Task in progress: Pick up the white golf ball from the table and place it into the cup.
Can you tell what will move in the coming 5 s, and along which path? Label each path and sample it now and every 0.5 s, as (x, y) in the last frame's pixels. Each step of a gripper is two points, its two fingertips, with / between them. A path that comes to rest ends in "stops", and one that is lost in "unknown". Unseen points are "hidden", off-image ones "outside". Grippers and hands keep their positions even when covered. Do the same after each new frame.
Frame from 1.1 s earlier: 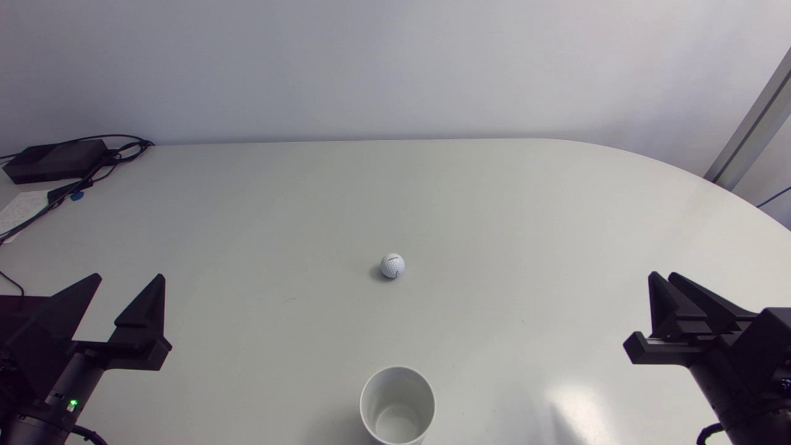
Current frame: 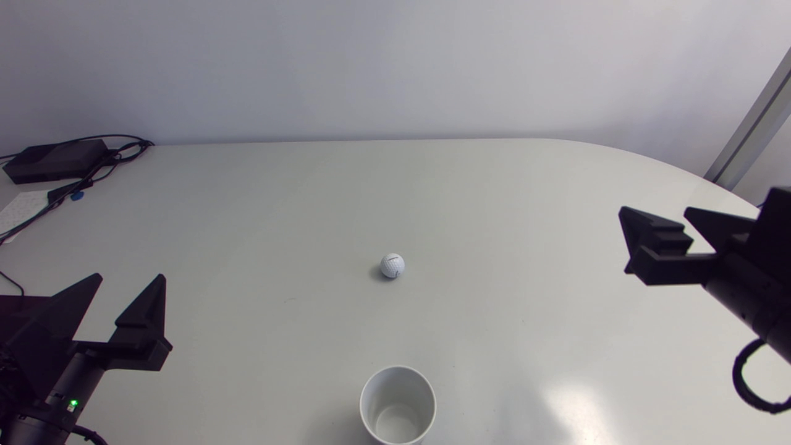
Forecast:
white golf ball: (392, 266) (392, 266) (392, 266) (392, 266) hidden hidden hidden hidden hidden hidden (437, 294)
robot's right gripper: (613, 215)/(683, 216) (533, 227)/(586, 225) (474, 268)/(520, 254) (434, 289)/(469, 261) (394, 280)/(426, 256) (383, 280)/(412, 255) (378, 288)/(406, 262) (378, 277)/(397, 260) (384, 280)/(399, 265) (415, 232)/(433, 217) (423, 310)/(439, 285)

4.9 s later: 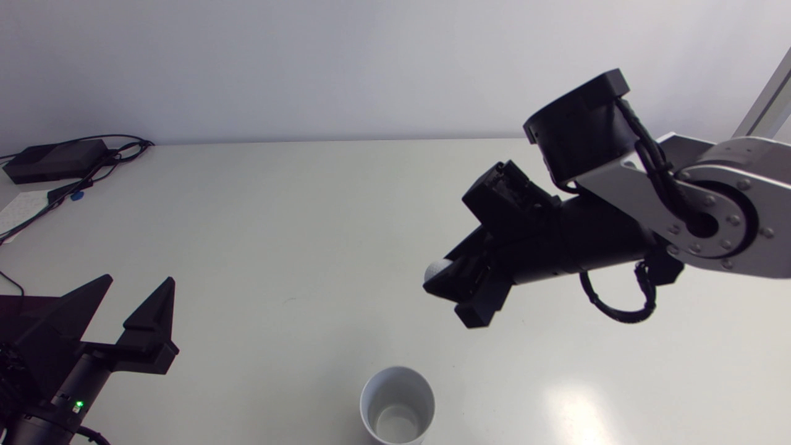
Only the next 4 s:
white golf ball: (440, 276) (425, 367) (404, 398) (398, 396) (400, 412) (395, 420) stops
robot's right gripper: (424, 292)/(442, 269) (409, 390)/(421, 355) (389, 423)/(398, 385) (383, 421)/(394, 383) (385, 424)/(401, 367) (460, 276)/(493, 234) (535, 254)/(580, 233) (577, 283)/(628, 266) (632, 284)/(704, 278)

